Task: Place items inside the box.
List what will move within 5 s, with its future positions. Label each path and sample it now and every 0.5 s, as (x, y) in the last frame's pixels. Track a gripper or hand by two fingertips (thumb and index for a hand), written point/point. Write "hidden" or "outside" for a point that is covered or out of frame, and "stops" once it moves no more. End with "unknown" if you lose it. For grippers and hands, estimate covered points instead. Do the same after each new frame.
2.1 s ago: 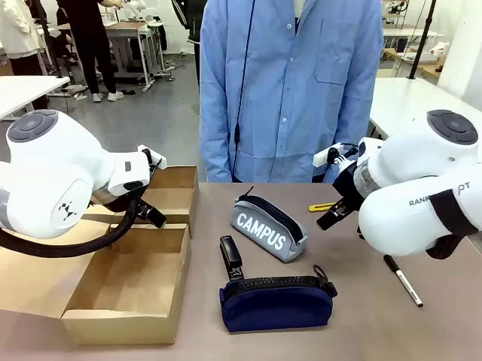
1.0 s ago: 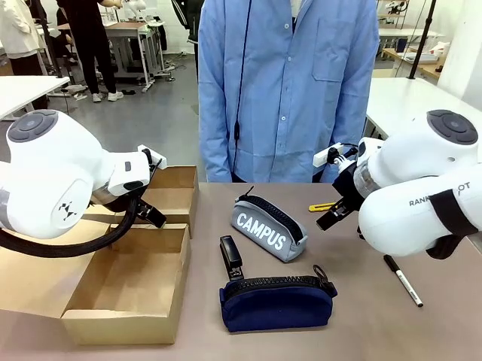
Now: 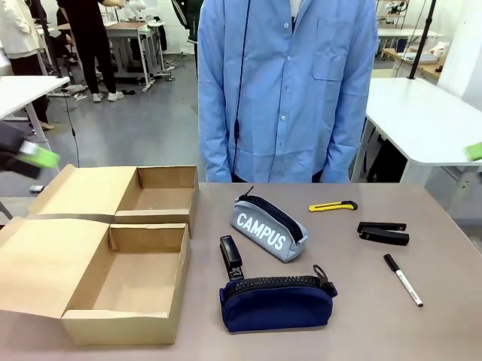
black and white marker: (403, 280) (403, 280) (403, 280) (403, 280) (387, 258) (339, 212) (218, 159) (153, 202) stops
hand on the left: outside outside outside outside outside (237, 168)/(233, 173) (219, 157)/(221, 165) (154, 202)/(147, 206) outside outside (240, 172)/(236, 180)
hand on the right: outside outside (315, 181)/(320, 188) (345, 206)/(351, 218) (364, 224)/(373, 237) (342, 208)/(352, 216) (275, 147)/(276, 156) (314, 182)/(319, 189) outside outside outside
robot's left gripper: (48, 164)/(38, 175) outside outside outside stops
robot's right gripper: outside/(476, 151) outside outside outside outside outside outside (451, 198)/(433, 191) (437, 215)/(418, 218) (354, 196)/(325, 204) (313, 188)/(279, 196)

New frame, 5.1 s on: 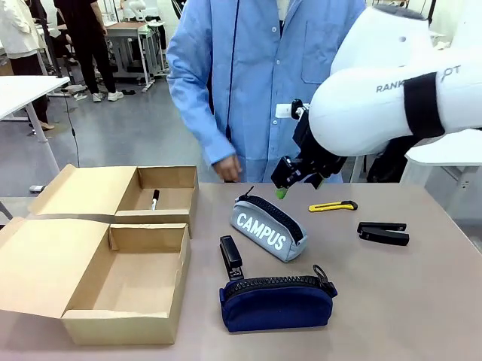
black stapler: (231, 258) (231, 258) (233, 236) (201, 156) (144, 196) (143, 200) stops
hand on the left: (240, 172)/(236, 180) (248, 238)/(239, 254) (238, 232)/(231, 245) (206, 156)/(193, 165) (151, 193)/(139, 200) (181, 185)/(171, 193) (224, 168)/(220, 174) outside outside outside outside
robot's right gripper: (313, 188)/(279, 196) (344, 190)/(311, 186) (440, 180)/(416, 154) (473, 198)/(454, 167) (401, 205)/(371, 192) (314, 207)/(282, 216) (301, 192)/(273, 203) (286, 210)/(259, 221) (285, 213)/(259, 225) (277, 223)/(271, 226) (275, 222)/(269, 225)

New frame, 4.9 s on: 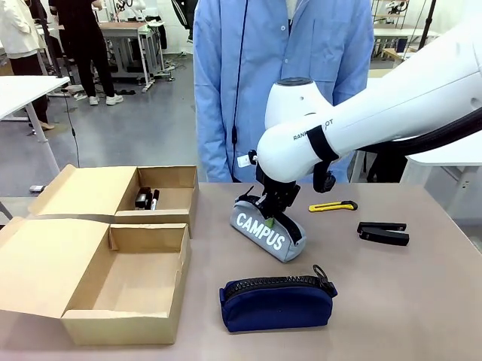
grey CAMPUS pencil case: (268, 228) (277, 215) (285, 203) (279, 229) (213, 232) (146, 235) (103, 239) (102, 257) (113, 265) (115, 275) (116, 275)
yellow utility knife: (333, 206) (333, 207) (334, 208) hidden hidden hidden hidden (162, 199) hidden (164, 201) (164, 201)
hand on the left: outside outside outside (249, 165)/(246, 172) (211, 170)/(204, 176) (172, 175)/(163, 180) (169, 189)/(159, 193) (193, 181)/(186, 183) (234, 166)/(229, 172) outside outside
hand on the right: outside outside (325, 202)/(331, 210) (299, 154)/(297, 165) (303, 167)/(305, 175) (307, 180)/(313, 186) outside outside outside outside outside
robot's right gripper: (277, 221)/(268, 226) (274, 220)/(272, 222) (290, 201)/(286, 202) (286, 222)/(281, 221) (285, 226)/(280, 225) (166, 220)/(161, 217) (116, 223)/(111, 221) (111, 244)/(106, 243) (121, 252)/(116, 251) (121, 268)/(116, 268) (137, 265)/(100, 260)

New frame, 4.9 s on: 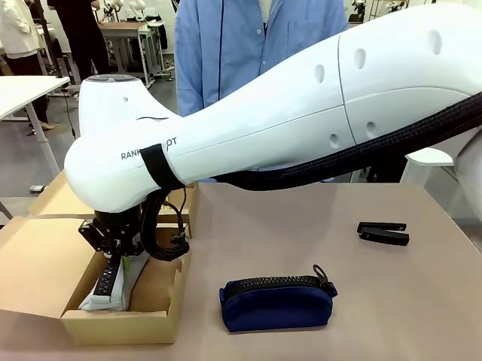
navy blue pencil case: (277, 303) (277, 303) (277, 303) (277, 303) (277, 303) (277, 283) (239, 210) (183, 154) (181, 170) (178, 185) (177, 194)
hand on the left: outside outside outside outside outside (278, 256)/(281, 280) (238, 187)/(232, 203) (185, 137)/(165, 144) (187, 153)/(164, 160) (188, 169)/(164, 177) (189, 179)/(163, 187)
robot's right gripper: (138, 266)/(101, 261) (138, 264)/(97, 258) (139, 251)/(92, 242) (188, 255)/(128, 246) (282, 301)/(221, 281) (326, 264)/(279, 227) outside outside outside outside outside

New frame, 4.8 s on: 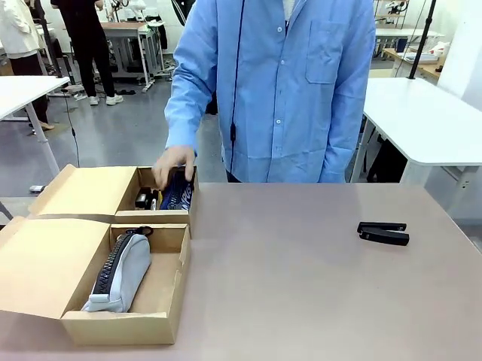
black stapler: (383, 233) (383, 233) (383, 233) (383, 233) (383, 233) (383, 233) (383, 234) (377, 225) (365, 209) (354, 192) (336, 204)
cardboard box with hinged lid: (119, 198) (119, 198) (119, 198) (119, 198) (119, 198) (119, 198) (119, 198) (127, 198) (140, 197) (153, 197) (156, 198)
hand on the left: (189, 179)/(163, 187) outside outside outside outside (212, 178)/(206, 182) (158, 164)/(156, 173) (138, 158)/(136, 166) (164, 162)/(157, 166) (190, 166)/(178, 166) (196, 169)/(187, 172)
hand on the right: outside outside outside outside outside (297, 172)/(301, 175) (228, 183)/(224, 191) (182, 190)/(176, 203) (182, 189)/(181, 206) (182, 189)/(186, 209) (185, 195)/(189, 211)
robot's right gripper: outside (453, 218)/(448, 217) (451, 222)/(448, 231) (404, 190)/(400, 210) (379, 212)/(383, 232) (377, 223)/(384, 243) (380, 237)/(382, 242) (383, 238)/(384, 241) (383, 238)/(386, 243) (354, 195)/(359, 187) (332, 210)/(336, 201)

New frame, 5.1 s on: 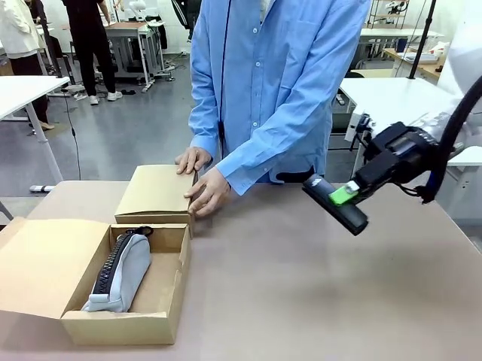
black stapler: (335, 205) (256, 204) (250, 213) (210, 218) (173, 235) (163, 237) (153, 247) (152, 250) (153, 270) (158, 300) (158, 300)
hand on the right: (185, 196)/(189, 211) (192, 191)/(201, 210) outside outside outside outside outside outside outside outside outside
robot's right gripper: (330, 210)/(333, 201) (245, 204)/(233, 195) (251, 221)/(236, 215) (223, 222)/(207, 216) (174, 241)/(157, 238) (164, 239)/(145, 235) (156, 252)/(135, 247) (158, 258)/(138, 252) (163, 259)/(130, 250) (170, 258)/(127, 245) (169, 226)/(127, 205)

